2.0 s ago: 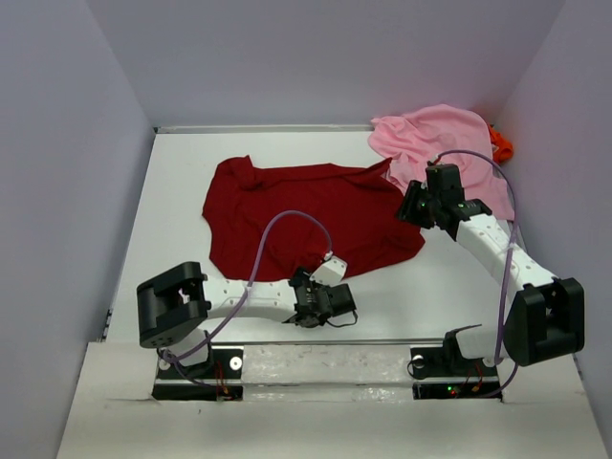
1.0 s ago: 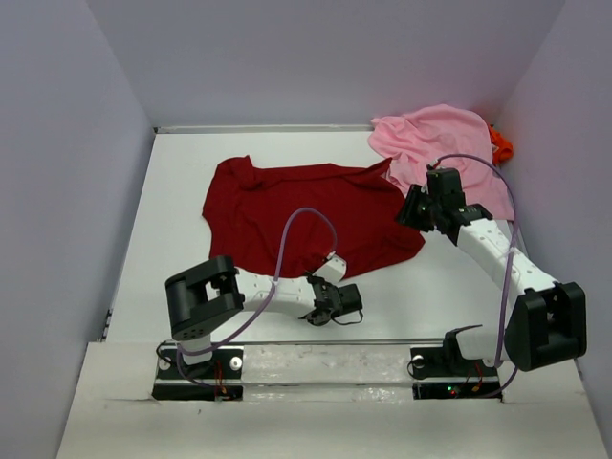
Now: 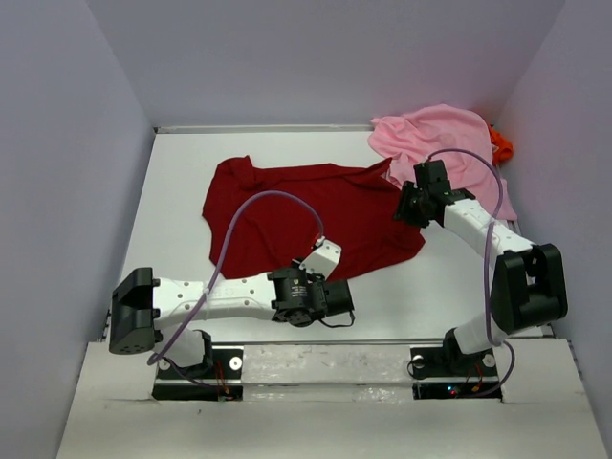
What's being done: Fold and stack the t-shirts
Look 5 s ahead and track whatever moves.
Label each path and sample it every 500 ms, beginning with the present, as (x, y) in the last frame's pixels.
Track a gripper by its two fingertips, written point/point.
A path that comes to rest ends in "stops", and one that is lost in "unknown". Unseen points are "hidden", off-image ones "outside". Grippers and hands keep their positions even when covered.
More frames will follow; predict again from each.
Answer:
robot's left gripper: (288, 283)/(297, 288) (298, 293)/(310, 299) (305, 278)/(318, 283) (293, 266)/(307, 269) (287, 264)/(302, 267) (287, 264)/(301, 267) (287, 262)/(302, 266) (289, 265)/(303, 269) (303, 300)/(313, 306) (305, 331)/(315, 338) (297, 341)/(306, 347)
robot's right gripper: (394, 218)/(405, 221) (395, 218)/(407, 221) (410, 220)/(422, 223) (404, 225)/(415, 228) (407, 225)/(407, 225) (418, 228)/(418, 228) (438, 235)/(438, 235) (419, 220)/(419, 220) (414, 187)/(414, 187) (413, 189)/(413, 189) (410, 190)/(410, 190)

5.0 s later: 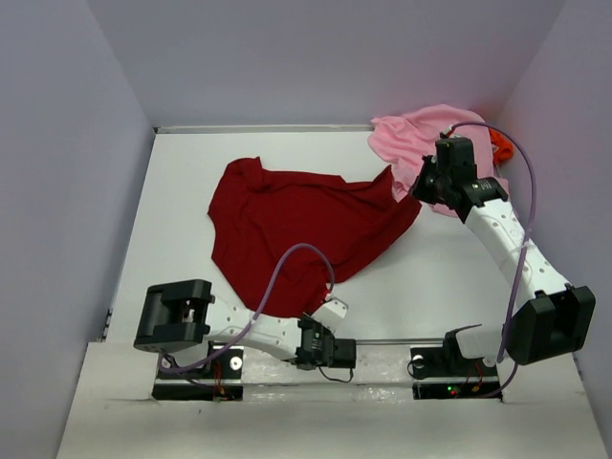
dark red t-shirt: (301, 232) (301, 232) (301, 232) (302, 232) (306, 232) (312, 232) stops
robot's left gripper: (297, 341)/(306, 347) (292, 330)/(311, 342) (298, 331)/(313, 341) (304, 334)/(304, 334) (293, 314)/(293, 314) (285, 275)/(285, 275) (268, 262)/(268, 262) (271, 263)/(271, 263) (267, 265)/(267, 265) stops
robot's right gripper: (410, 190)/(410, 190) (409, 191)/(409, 191) (409, 192)/(409, 192) (408, 195)/(408, 195) (425, 193)/(425, 193) (427, 201)/(427, 201) (397, 214)/(397, 214) (374, 203)/(385, 206) (382, 206)/(399, 210) (386, 219)/(403, 223) (391, 224)/(408, 228)

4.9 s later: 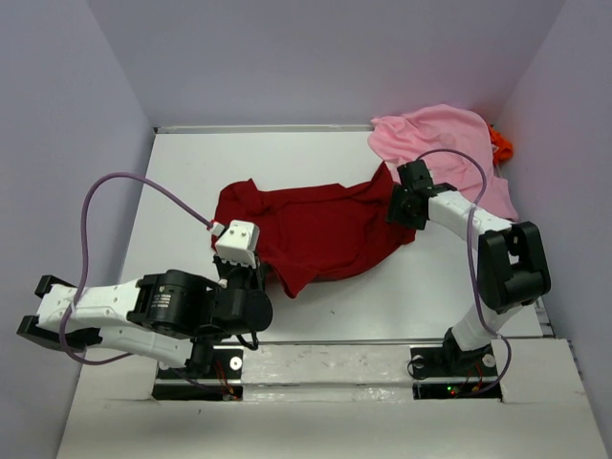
dark red t-shirt: (315, 230) (315, 230) (315, 230) (315, 231) (316, 232) (324, 231) (344, 241) (302, 193) (265, 171) (291, 166) (298, 153)
robot's left gripper: (267, 264)/(267, 264) (266, 265)/(266, 265) (268, 266)/(268, 266) (270, 266)/(270, 266) (271, 266)/(271, 266) (264, 262)/(264, 262) (270, 219)/(270, 219) (157, 137)/(157, 137) (120, 109)/(120, 109) (210, 74)/(210, 74) (194, 55)/(194, 55)
robot's right gripper: (390, 222)/(407, 226) (393, 232)/(403, 234) (393, 230)/(402, 232) (396, 229)/(399, 229) (409, 210)/(409, 210) (445, 215)/(445, 215) (466, 171)/(466, 171) (430, 74)/(430, 74) (391, 65)/(391, 65) (395, 72)/(395, 72) (406, 66)/(406, 66)

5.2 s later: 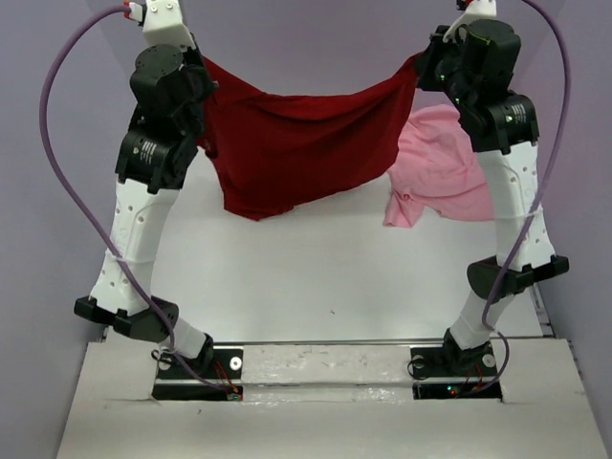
dark red t-shirt: (296, 145) (306, 168) (313, 205) (318, 189) (320, 151) (322, 193) (314, 227) (306, 233) stops
robot's left gripper: (191, 54)/(191, 54) (129, 94)/(129, 94) (155, 76)/(155, 76) (229, 83)/(229, 83) (160, 85)/(160, 85) (132, 111)/(132, 111) (206, 84)/(206, 84) (217, 118)/(217, 118) (233, 138)/(233, 138) (241, 144)/(250, 143) (244, 157)/(261, 156)
robot's right gripper: (416, 57)/(416, 57) (479, 69)/(479, 69) (465, 52)/(465, 52) (394, 88)/(394, 88) (421, 65)/(421, 65) (488, 77)/(488, 77) (398, 75)/(398, 75) (378, 102)/(378, 102) (375, 123)/(375, 123) (371, 132)/(371, 132) (365, 134)/(387, 135)

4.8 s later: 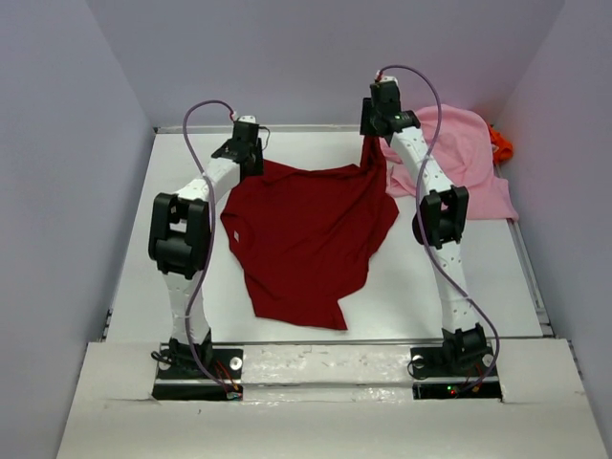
robot's left gripper: (243, 170)/(257, 169) (264, 174)/(282, 175) (283, 213)/(304, 217) (288, 228)/(309, 233) (285, 234)/(306, 239) (287, 237)/(308, 242) (291, 242)/(312, 247) (290, 244)/(311, 250) (295, 247)/(316, 252) (309, 249)/(329, 257) (328, 301)/(344, 312)
robot's right gripper: (367, 129)/(379, 129) (373, 157)/(396, 158) (384, 176)/(406, 180) (385, 209)/(407, 212) (380, 215)/(400, 219) (387, 210)/(405, 214) (393, 209)/(402, 211) (388, 209)/(395, 211) (394, 215)/(394, 215) (417, 210)/(417, 210) (416, 217)/(416, 217)

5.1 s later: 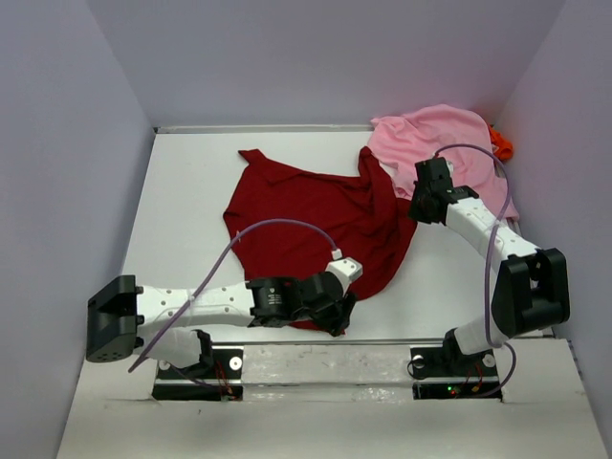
dark red t-shirt: (314, 239) (314, 239) (314, 239) (314, 239) (314, 239) (314, 239) (316, 231) (312, 217) (337, 199) (318, 176) (285, 165)
robot's left gripper: (332, 310)/(348, 323) (334, 335)/(350, 349) (331, 332)/(348, 344) (333, 330)/(346, 339) (334, 319)/(349, 328) (340, 326)/(340, 326) (304, 295)/(304, 295) (266, 229)/(266, 229) (245, 168)/(245, 168) (178, 127)/(178, 127) (110, 133)/(110, 133)
robot's right gripper: (415, 217)/(415, 217) (415, 216)/(415, 216) (413, 213)/(413, 213) (413, 210)/(413, 210) (411, 211)/(411, 211) (411, 212)/(411, 212) (420, 209)/(420, 209) (433, 172)/(433, 172) (454, 108)/(454, 108) (445, 64)/(445, 64) (435, 66)/(435, 66)

